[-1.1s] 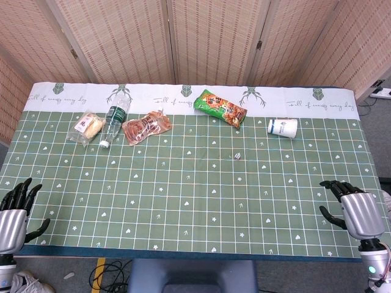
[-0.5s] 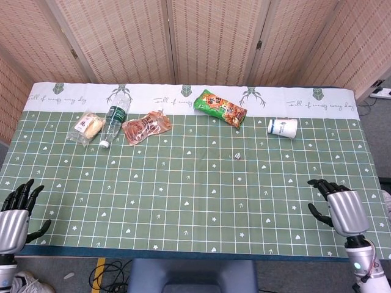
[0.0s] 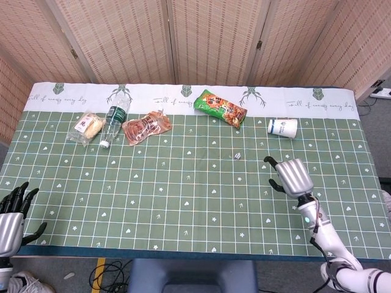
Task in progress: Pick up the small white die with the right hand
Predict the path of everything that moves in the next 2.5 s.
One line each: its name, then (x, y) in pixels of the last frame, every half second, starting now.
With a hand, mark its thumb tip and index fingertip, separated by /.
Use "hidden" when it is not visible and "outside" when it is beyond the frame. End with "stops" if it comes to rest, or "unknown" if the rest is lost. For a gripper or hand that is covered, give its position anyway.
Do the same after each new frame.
small white die: (237, 156) (237, 156) (237, 156) (237, 156) (234, 156) (227, 155)
left robot hand: (45, 223)/(38, 189) (39, 225)/(31, 191) (35, 227)/(26, 193) stops
right robot hand: (270, 180)/(265, 161) (249, 162)/(244, 147) (240, 160)/(236, 149) (238, 159)/(235, 152) (235, 160)/(232, 153) (230, 160)/(224, 146)

